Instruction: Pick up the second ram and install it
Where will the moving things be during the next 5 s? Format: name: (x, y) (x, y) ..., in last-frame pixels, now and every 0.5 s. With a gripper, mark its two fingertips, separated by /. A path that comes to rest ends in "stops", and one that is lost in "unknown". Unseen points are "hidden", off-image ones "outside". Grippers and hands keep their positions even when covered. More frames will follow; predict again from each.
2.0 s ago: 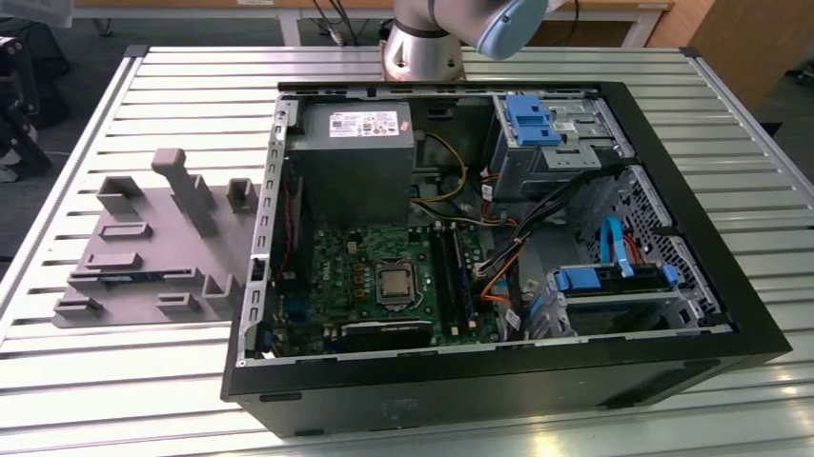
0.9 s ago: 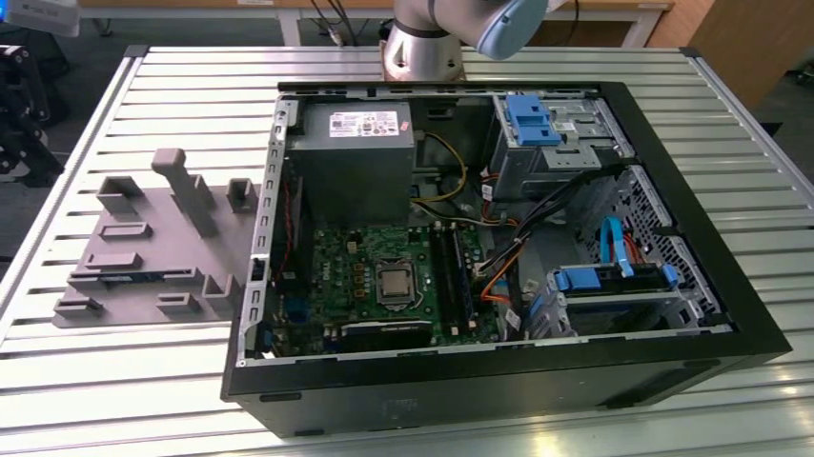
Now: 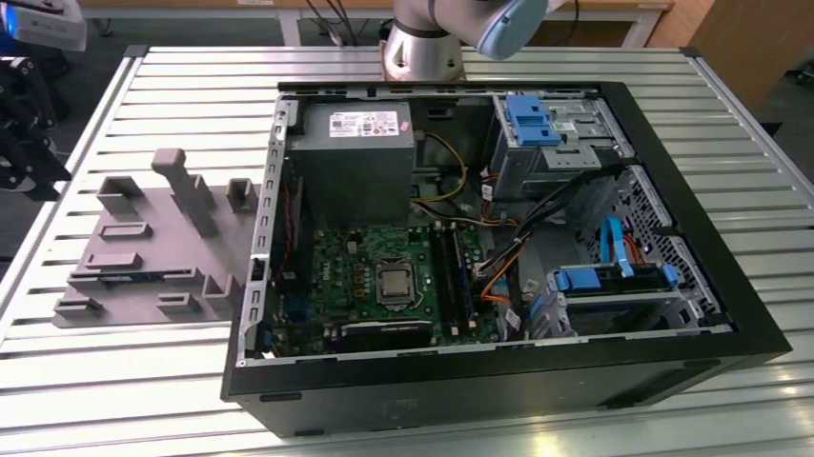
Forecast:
gripper: (61, 185)/(51, 203) (67, 191)/(57, 209) (69, 194)/(59, 212) (69, 194)/(60, 212) (70, 194)/(59, 213) (74, 194)/(61, 218) (79, 200)/(66, 224) (80, 201)/(67, 225) stops

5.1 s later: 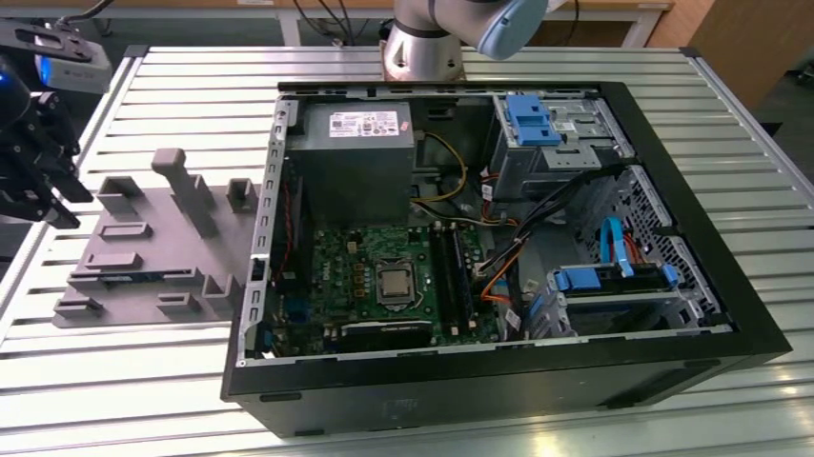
gripper: (84, 206)/(72, 230) (88, 212)/(76, 235) (89, 213)/(78, 237) (91, 216)/(80, 239) (95, 222)/(84, 246) (100, 228)/(89, 251) (104, 233)/(93, 257) (108, 239)/(98, 262) (112, 242)/(101, 265) (115, 247)/(105, 270) (119, 251)/(109, 274)

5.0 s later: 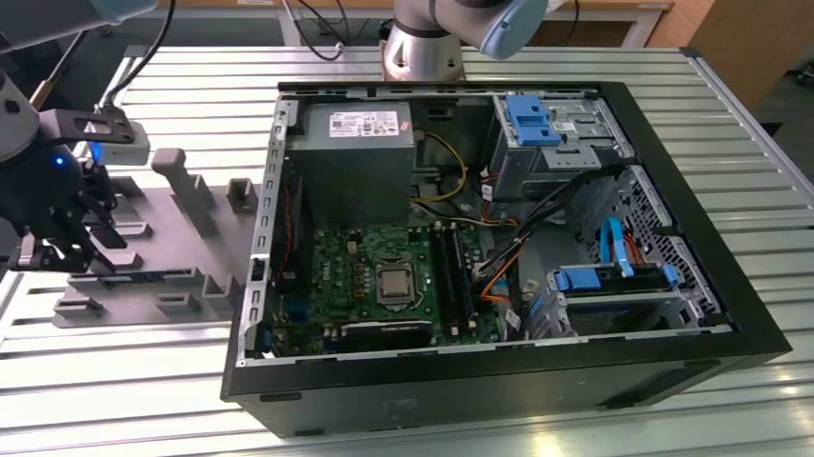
gripper: (119, 251)/(109, 274) (121, 258)/(112, 280) (124, 261)/(114, 284) (126, 263)/(116, 285) (128, 266)/(119, 288) (130, 268)/(121, 290) (132, 270)/(123, 291) stops

